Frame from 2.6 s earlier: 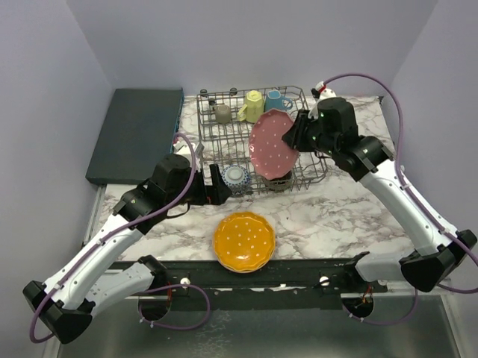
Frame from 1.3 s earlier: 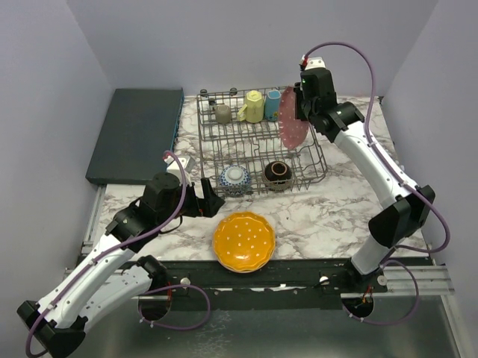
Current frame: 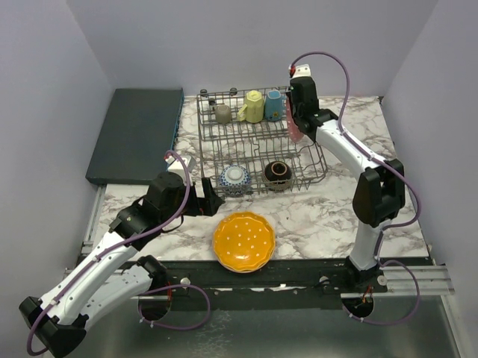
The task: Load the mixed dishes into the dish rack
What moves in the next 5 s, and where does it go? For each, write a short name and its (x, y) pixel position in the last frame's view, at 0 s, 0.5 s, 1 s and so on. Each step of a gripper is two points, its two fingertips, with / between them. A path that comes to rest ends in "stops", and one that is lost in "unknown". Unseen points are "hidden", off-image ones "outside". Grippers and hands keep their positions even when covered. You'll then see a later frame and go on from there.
pink dotted plate: (296, 116) (296, 120) (295, 124) stops
robot's left gripper: (196, 198)/(221, 200) (196, 197)/(221, 200) (196, 198)/(221, 200) (196, 198)/(221, 200) (196, 198)/(221, 200) (196, 198)/(221, 200) (196, 198)/(221, 200) (197, 198)/(221, 200) (197, 198)/(221, 200) (197, 198)/(222, 200) (204, 208)/(227, 206)
robot's right gripper: (300, 105)/(306, 104) (300, 110)/(305, 109) (299, 118)/(303, 117) (300, 120)/(305, 120) (300, 122)/(306, 122) (296, 121)/(311, 121) (295, 119)/(314, 120) (291, 112)/(315, 113) (292, 99)/(318, 101) (293, 109)/(319, 110) (287, 146)/(307, 145)

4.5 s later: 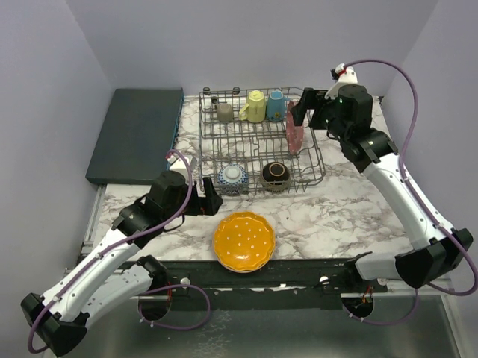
robot's left gripper: (197, 198)/(222, 200) (204, 208)/(227, 206) (206, 228)/(222, 222) (207, 235)/(219, 230) (212, 235)/(217, 233) (215, 235)/(216, 235) stops
robot's right gripper: (293, 109)/(319, 110) (287, 145)/(307, 144) (285, 177)/(299, 176) (283, 201)/(292, 202) (281, 210)/(290, 211) (280, 213)/(288, 215) (277, 220)/(284, 222) (269, 231)/(276, 232) stops

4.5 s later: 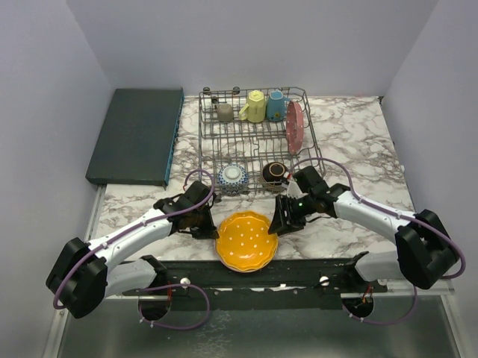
orange dotted plate: (246, 241) (249, 241) (251, 240) (252, 240) (254, 240) (253, 239) (250, 239) (247, 237) (242, 236) (236, 238) (232, 240)
robot's left gripper: (217, 236)/(218, 236) (217, 236)/(218, 236) (218, 236)/(219, 236) (224, 238)/(225, 238) (225, 238)/(225, 238) (223, 232)/(224, 232) (220, 232)/(220, 232) (219, 226)/(219, 226) (217, 225)/(217, 225) (208, 226)/(208, 226) (201, 233)/(201, 233)
robot's right gripper: (269, 232)/(277, 233) (268, 233)/(276, 234) (267, 235)/(276, 236) (268, 235)/(276, 236) (268, 233)/(280, 233) (272, 228)/(286, 228) (271, 225)/(284, 226) (268, 226)/(279, 227) (264, 227)/(275, 227) (259, 232)/(270, 233) (253, 232)/(265, 233)

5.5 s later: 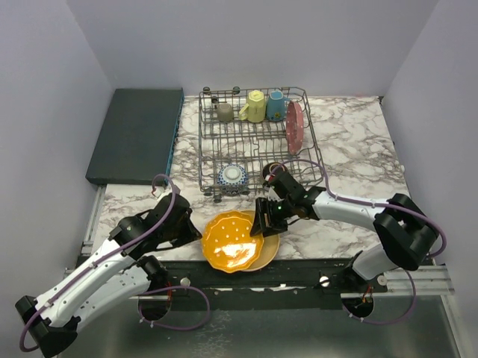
orange dotted plate: (232, 242) (233, 242) (230, 241) (230, 239) (236, 235) (241, 229) (243, 227) (247, 228) (250, 228) (253, 227) (258, 226)
robot's left gripper: (200, 235)/(200, 235) (200, 237)/(200, 237) (202, 237)/(202, 237) (203, 237)/(203, 237) (202, 234)/(207, 231) (201, 231)/(219, 223) (213, 227)/(230, 220) (223, 227)/(229, 225) (228, 226)/(229, 226) (229, 224)/(230, 224) (233, 223)/(234, 222)
robot's right gripper: (252, 234)/(263, 235) (249, 234)/(260, 235) (250, 237)/(253, 237) (251, 235)/(252, 236) (258, 231)/(260, 231) (265, 225)/(267, 225) (268, 224)/(269, 224) (273, 226)/(275, 226) (277, 227)/(279, 227) (270, 225)/(274, 226) (269, 227)/(271, 228)

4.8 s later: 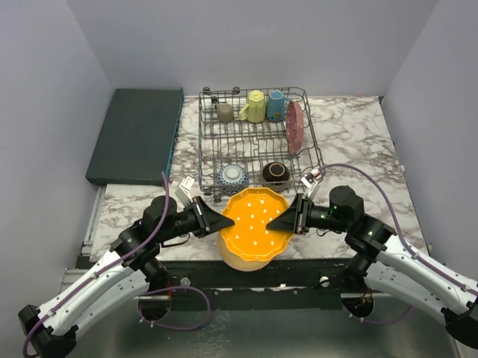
orange dotted plate: (256, 225) (259, 226) (261, 224) (263, 216) (263, 204) (262, 185) (270, 159) (278, 135) (279, 123) stops
robot's left gripper: (232, 222)/(233, 222) (234, 222)/(235, 221) (234, 222)/(235, 221) (228, 218)/(240, 213) (219, 211)/(239, 208) (213, 206)/(235, 204) (209, 201)/(233, 202) (204, 202)/(228, 205) stops
robot's right gripper: (268, 226)/(269, 227) (273, 226)/(274, 227) (271, 223)/(273, 223) (274, 214)/(276, 214) (273, 202)/(277, 202) (271, 181)/(276, 180) (277, 153)/(282, 152) (286, 131)/(291, 131) (282, 118)/(287, 117) stops

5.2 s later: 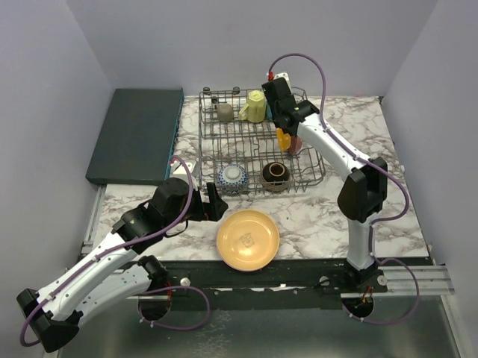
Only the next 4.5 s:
robot's right gripper: (284, 119)/(289, 118) (282, 120)/(287, 118) (283, 117)/(287, 116) (282, 123)/(286, 122) (281, 126)/(286, 125) (282, 126)/(286, 125) (275, 124)/(290, 123) (274, 118)/(293, 117) (276, 110)/(297, 110) (278, 113)/(300, 113)

